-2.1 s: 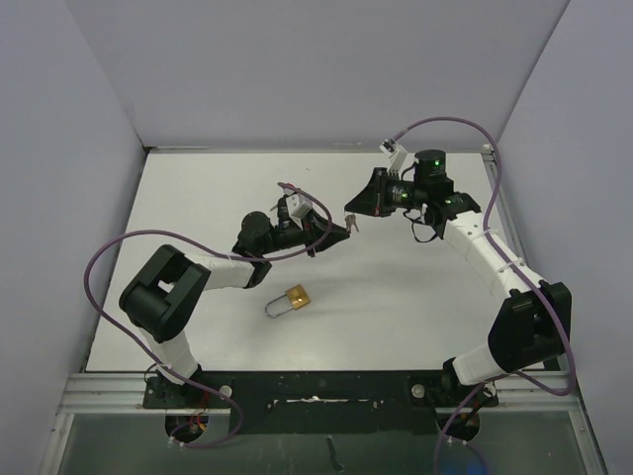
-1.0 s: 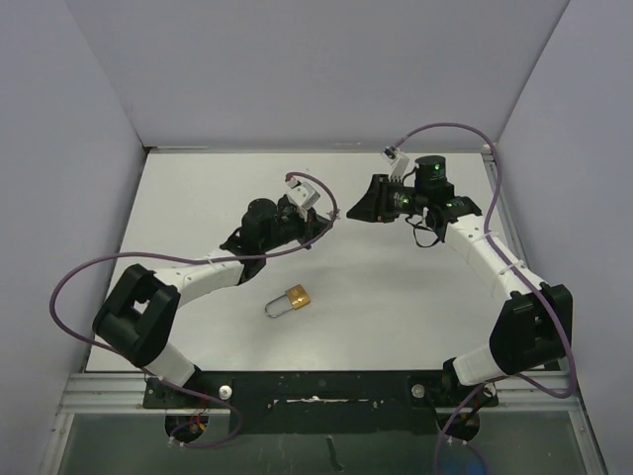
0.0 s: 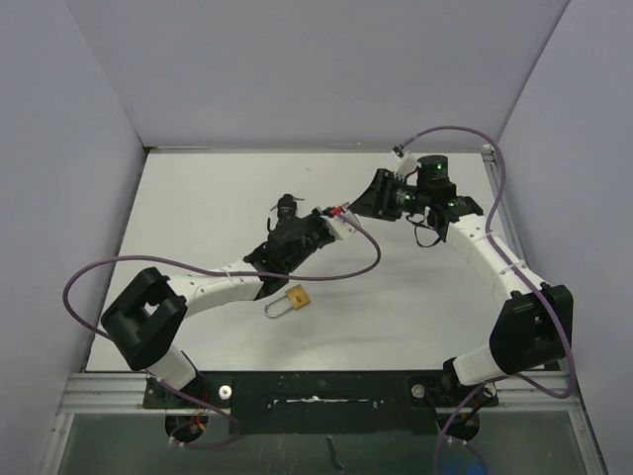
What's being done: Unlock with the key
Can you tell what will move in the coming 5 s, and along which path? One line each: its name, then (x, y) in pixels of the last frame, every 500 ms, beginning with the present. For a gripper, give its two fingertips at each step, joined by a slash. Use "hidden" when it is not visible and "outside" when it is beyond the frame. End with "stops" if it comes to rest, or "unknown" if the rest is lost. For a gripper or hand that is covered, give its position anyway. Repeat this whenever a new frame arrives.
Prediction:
small silver keys: (345, 207) (347, 208) (357, 213) (353, 211) (353, 208) (357, 207) (368, 209) (368, 216) stops
robot's left gripper: (334, 208)/(336, 210) (337, 209)/(338, 211) (346, 211)/(346, 212) (344, 207)/(345, 209) (344, 205)/(345, 207) (333, 199)/(347, 220) (284, 192)/(308, 211) (284, 217)/(306, 231) (289, 252)/(312, 267) (284, 278)/(309, 297) (279, 282)/(304, 304)
robot's right gripper: (349, 208)/(359, 211) (353, 204)/(361, 207) (353, 202)/(360, 205) (354, 203)/(358, 205) (355, 203)/(357, 204) (364, 200)/(365, 201) (376, 201)/(378, 202) (374, 209)/(375, 210) stops

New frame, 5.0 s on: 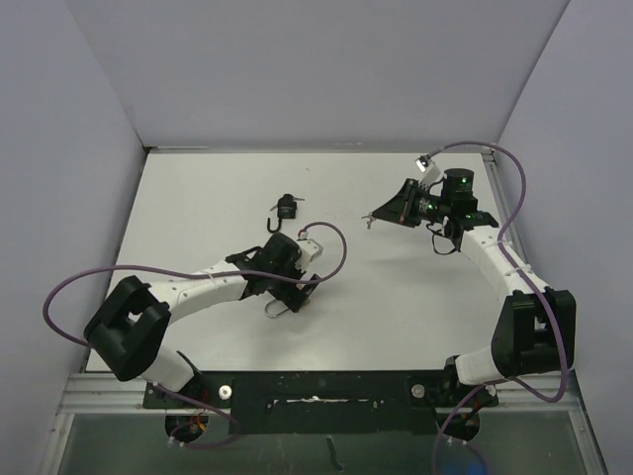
small silver keys: (369, 220) (369, 220) (369, 220) (369, 220) (372, 219) (375, 217) (370, 219) (360, 223) (351, 232) (344, 233) (341, 235)
brass padlock: (289, 301) (289, 301) (289, 301) (289, 301) (289, 300) (292, 291) (304, 267) (315, 246) (320, 243) stops
robot's left gripper: (279, 282)/(304, 304) (282, 282)/(306, 304) (283, 286)/(306, 308) (284, 290)/(306, 311) (287, 293)/(302, 307) (290, 283)/(304, 297) (296, 227)/(312, 239) (312, 236)/(325, 251) (320, 229)/(331, 247) stops
robot's right gripper: (374, 213)/(376, 214) (374, 213)/(376, 214) (374, 213)/(376, 214) (375, 213)/(376, 213) (377, 212)/(378, 212) (381, 211)/(382, 211) (385, 212)/(386, 212) (365, 217)/(366, 217) (352, 225)/(354, 225) (345, 228)/(347, 227) (344, 228)/(346, 228)

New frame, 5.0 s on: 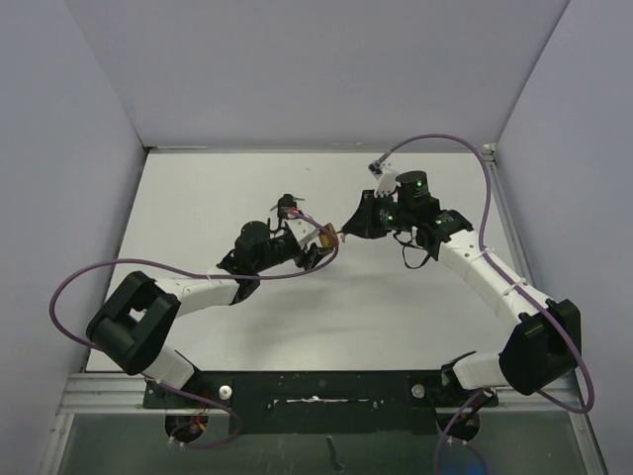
robot's right gripper: (344, 228)/(345, 228) (342, 228)/(344, 227) (342, 228)/(344, 228) (342, 228)/(344, 228) (341, 229)/(343, 228) (342, 229)/(343, 228) (342, 227)/(343, 227) (340, 227)/(342, 226) (339, 226)/(340, 225) (336, 221)/(338, 220) (332, 222)/(339, 220)

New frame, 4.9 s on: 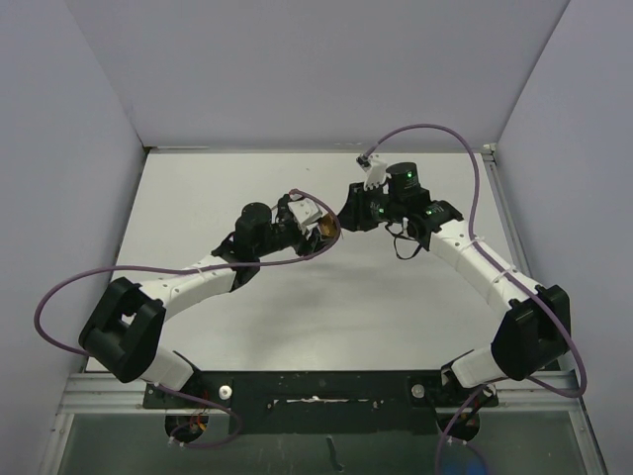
robot's right gripper: (333, 222)/(339, 220) (339, 218)/(346, 216) (344, 216)/(353, 215) (350, 210)/(359, 210) (352, 213)/(357, 213) (349, 218)/(354, 218) (348, 219)/(352, 219) (348, 220)/(350, 220) (348, 219)/(349, 219) stops

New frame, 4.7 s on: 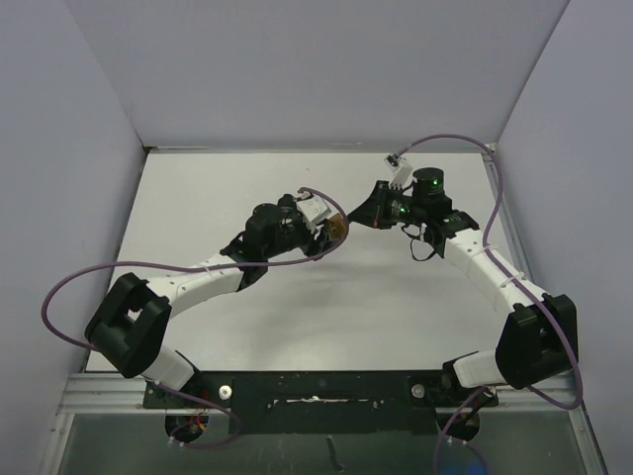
robot's left gripper: (329, 221)/(340, 237) (329, 214)/(342, 230) (330, 213)/(343, 229) (328, 216)/(341, 231) (326, 223)/(341, 236) (324, 222)/(339, 235) (323, 222)/(339, 235) (323, 218)/(340, 231) (325, 217)/(341, 228) (325, 214)/(341, 226) (332, 212)/(350, 222)
robot's right gripper: (348, 217)/(349, 217) (347, 211)/(348, 211) (347, 210)/(348, 210) (345, 212)/(346, 212) (343, 216)/(344, 216) (340, 215)/(341, 215) (338, 215)/(340, 216) (339, 212)/(340, 213) (340, 211)/(342, 212) (341, 208)/(342, 209) (354, 201)/(363, 213)

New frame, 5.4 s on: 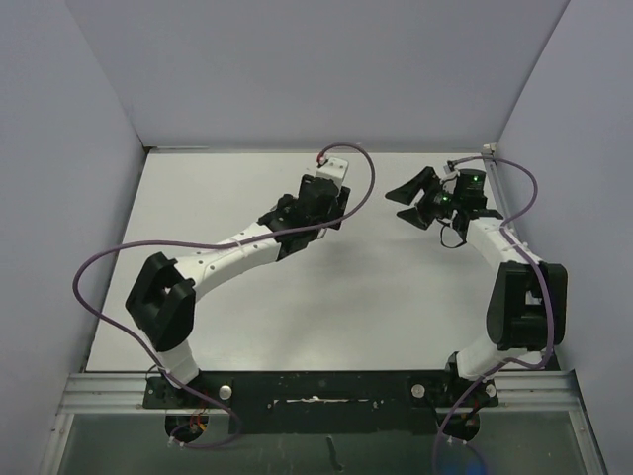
brass padlock: (325, 216) (324, 215) (327, 214) (331, 211) (329, 206) (325, 211) (328, 211) (325, 213) (304, 226) (309, 245) (315, 253)
robot's left gripper: (316, 201)/(336, 208) (310, 204)/(328, 203) (318, 208)/(336, 205) (323, 208)/(340, 204) (322, 201)/(338, 196) (317, 205)/(334, 200) (320, 206)/(337, 200) (321, 204)/(337, 197) (302, 219)/(320, 214) (311, 234)/(329, 231) (317, 247)/(335, 243)
robot's right gripper: (386, 196)/(397, 213) (349, 218)/(373, 222) (335, 228)/(358, 229) (332, 225)/(355, 228) (333, 222)/(356, 224) (348, 217)/(378, 215) (342, 232)/(374, 226) (332, 239)/(363, 233) (378, 214)/(413, 215) (380, 218)/(416, 218) (387, 214)/(423, 215)

